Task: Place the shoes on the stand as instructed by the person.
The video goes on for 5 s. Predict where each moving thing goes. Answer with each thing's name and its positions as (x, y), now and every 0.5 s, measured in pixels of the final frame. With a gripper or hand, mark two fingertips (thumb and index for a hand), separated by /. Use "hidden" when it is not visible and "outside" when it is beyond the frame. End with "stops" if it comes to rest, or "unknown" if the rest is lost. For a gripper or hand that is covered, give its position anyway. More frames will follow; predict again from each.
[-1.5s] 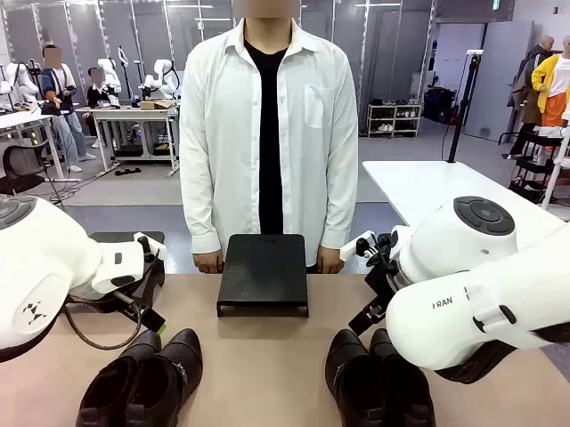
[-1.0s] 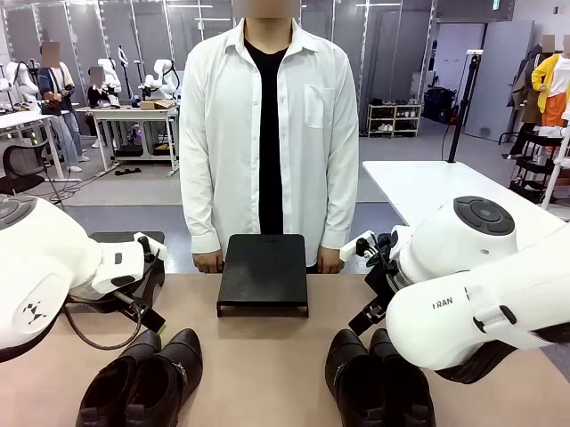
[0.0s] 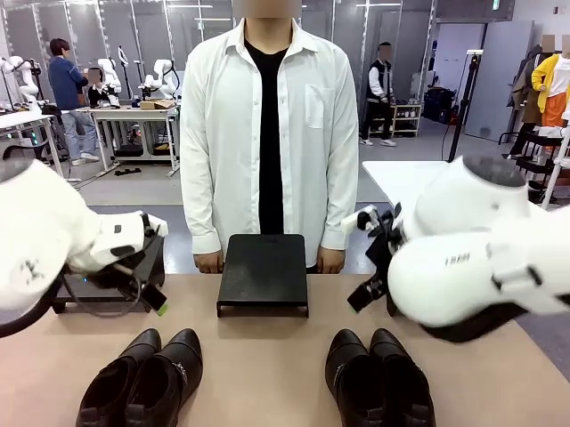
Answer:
hand on the left: (220, 269)/(215, 274) (220, 269)/(215, 274) (221, 269)/(215, 274) (222, 267)/(217, 273) (223, 264)/(219, 272) (203, 213)/(196, 220) (230, 171)/(226, 184) (235, 202)/(241, 218) (231, 214)/(238, 230) (234, 213)/(239, 230) (242, 209)/(243, 227)
hand on the right: (320, 269)/(325, 274) (320, 269)/(325, 274) (320, 269)/(325, 274) (320, 269)/(325, 274) (320, 269)/(326, 274) (325, 269)/(331, 275) (330, 268)/(336, 273) (326, 259)/(329, 267) (324, 257)/(328, 264) (331, 260)/(335, 267) (342, 264)/(348, 270)
robot's left gripper: (163, 313)/(134, 296) (134, 273)/(112, 271) outside/(9, 256) outside outside outside outside outside outside outside outside
robot's right gripper: (384, 291)/(353, 311) (400, 263)/(374, 265) (503, 265)/(504, 242) outside outside stops

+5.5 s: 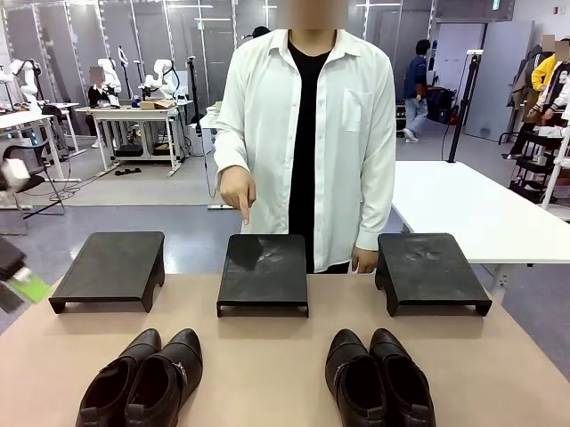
black leather shoe: (116, 388) (116, 388) (116, 388) (116, 388) (116, 388) (116, 388) (116, 388) (112, 375) (108, 362) (105, 349) (108, 339)
black leather shoe: (163, 387) (163, 387) (163, 387) (163, 387) (163, 387) (163, 387) (163, 387) (158, 371) (152, 356) (149, 341) (152, 331)
hand on the left: (250, 205)/(247, 224) (243, 203)/(240, 222) (232, 205)/(231, 223) (232, 205)/(231, 224) (232, 205)/(232, 224) (232, 205)/(232, 224) (232, 205)/(232, 223) (230, 205)/(231, 224) stops
hand on the right: (354, 269)/(360, 273) (343, 269)/(348, 274) (328, 268)/(333, 273) (325, 266)/(331, 273) (324, 266)/(330, 273) stops
robot's left gripper: (35, 295)/(13, 305) (101, 319)/(60, 318) (131, 333)/(84, 332) (140, 367)/(92, 367) (145, 392)/(99, 392) (147, 402)/(100, 403) (147, 408)/(113, 408) (136, 413)/(126, 413) (131, 404)/(128, 404) (115, 355)/(111, 355) (120, 344)/(116, 344)

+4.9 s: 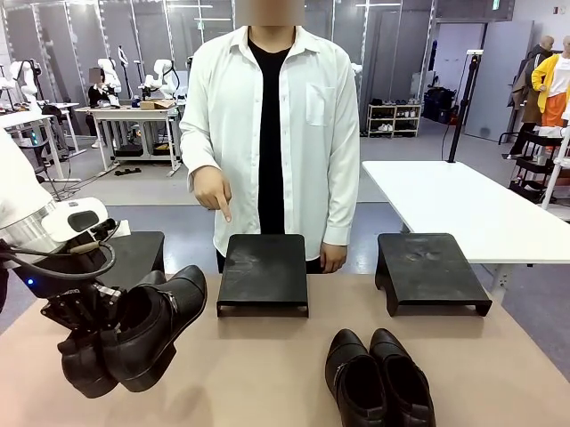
black leather shoe: (109, 337) (104, 346) (138, 314) (184, 279) (238, 247) (249, 241) (246, 248) (245, 255) stops
black leather shoe: (153, 329) (150, 338) (184, 306) (228, 273) (276, 247) (283, 242) (280, 248) (278, 255) stops
robot's left gripper: (120, 344)/(116, 344) (116, 353)/(112, 353) (130, 343)/(126, 344) (200, 274)/(196, 274) (257, 253)/(253, 252) (264, 248)/(261, 247) (261, 251)/(258, 250) (261, 262)/(258, 261) (273, 268)/(249, 265) (280, 264)/(246, 260) (280, 255)/(243, 251)

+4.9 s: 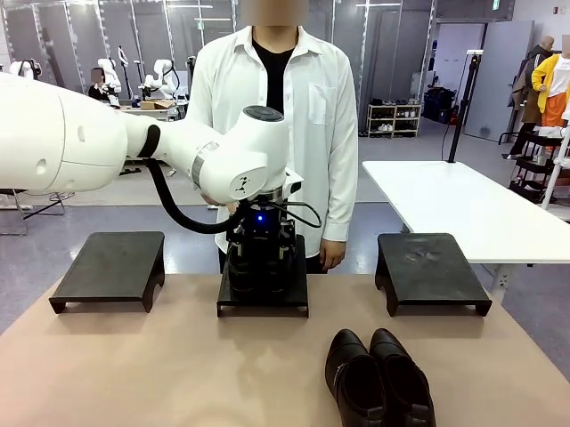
hand on the left: (231, 201)/(234, 217) (216, 220)/(213, 238) (223, 250)/(216, 256) (233, 254)/(229, 261) (237, 256)/(232, 263) (240, 258)/(235, 265) (237, 264)/(231, 271) (227, 274)/(220, 281) (225, 275)/(218, 282) (222, 275)/(216, 283) (220, 275)/(214, 283)
hand on the right: (322, 262)/(325, 270) (326, 262)/(329, 269) (330, 262)/(334, 270) (338, 262)/(341, 270) (341, 262)/(343, 270) (343, 262)/(346, 270) (338, 260)/(341, 267) (323, 254)/(327, 262) (325, 244)/(330, 251) (351, 195)/(367, 197) (369, 167)/(395, 169)
robot's left gripper: (280, 257)/(244, 253) (280, 258)/(244, 254) (280, 258)/(244, 254) (280, 258)/(244, 254) (285, 227)/(248, 234) (229, 219)/(197, 240) (133, 214)/(116, 249) (20, 249)/(32, 285) outside outside outside

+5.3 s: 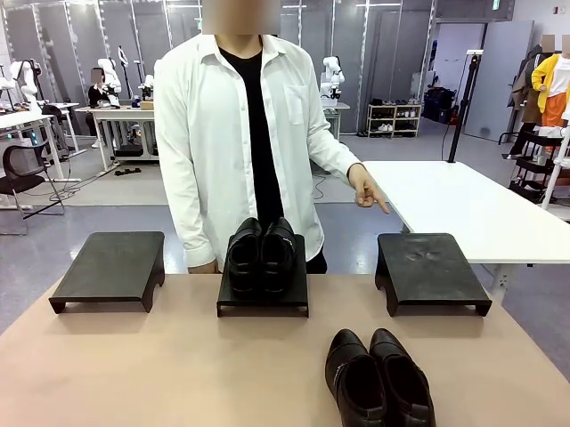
hand on the left: (219, 274)/(213, 282) (222, 272)/(216, 280) (227, 271)/(221, 277) (236, 268)/(231, 274) (245, 263)/(240, 270) (250, 258)/(244, 265) (249, 256)/(244, 263) (239, 258)/(234, 266) (226, 264)/(221, 272) (223, 268)/(219, 274) (222, 267)/(218, 274)
hand on the right: (361, 202)/(388, 213) (365, 202)/(393, 215) (371, 204)/(397, 219) (373, 204)/(400, 220) (374, 203)/(402, 219) (372, 202)/(399, 215) (374, 200)/(398, 213) (374, 198)/(397, 212) (371, 198)/(396, 209) (365, 198)/(393, 209) (362, 196)/(392, 208)
robot's right gripper: outside outside outside (538, 296)/(506, 266) (456, 319)/(410, 302) (422, 349)/(370, 339) (402, 371)/(352, 365) (404, 389)/(353, 384) (396, 405)/(365, 404) (390, 405)/(372, 405) (384, 404)/(379, 404)

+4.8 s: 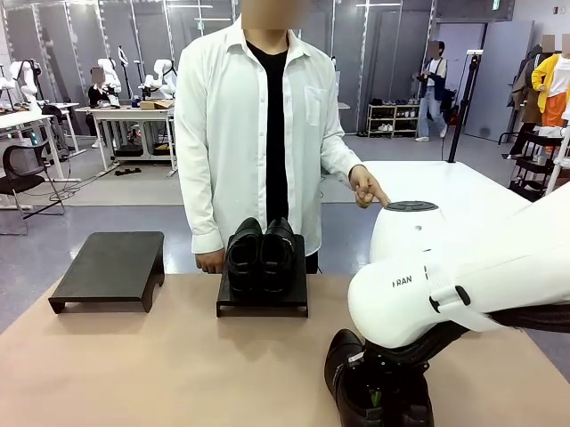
black leather shoe: (354, 386) (354, 381) (386, 333) (394, 326) (402, 320) (428, 269) (448, 219) (427, 221) (426, 227) (427, 233) (420, 236)
black leather shoe: (402, 385) (402, 380) (436, 331) (445, 324) (454, 318) (479, 266) (495, 216) (466, 218) (465, 225) (464, 231) (455, 236)
hand on the left: (222, 268)/(217, 274) (224, 267)/(219, 273) (224, 266)/(220, 273) (223, 266)/(219, 273) (222, 265)/(218, 272) (222, 266)/(218, 273) (223, 267)/(219, 273) (225, 267)/(221, 273) (226, 267)/(221, 273) (230, 268)/(225, 274) (234, 269)/(229, 275)
hand on the right: (362, 196)/(392, 208) (362, 196)/(392, 208) (362, 197)/(393, 214) (360, 197)/(390, 214) (358, 197)/(388, 214) (358, 194)/(387, 212) (357, 192)/(385, 209) (354, 189)/(383, 207) (350, 190)/(380, 206) (346, 192)/(375, 204) (344, 189)/(376, 200)
robot's right gripper: (387, 404)/(376, 404) (383, 397)/(378, 397) (417, 341)/(411, 341) (427, 334)/(422, 334) (429, 337)/(424, 337) (494, 257)/(489, 257) (479, 224)/(474, 224) (453, 229)/(450, 229) (453, 234)/(449, 234) (456, 237)/(452, 238) (441, 246)/(437, 246)

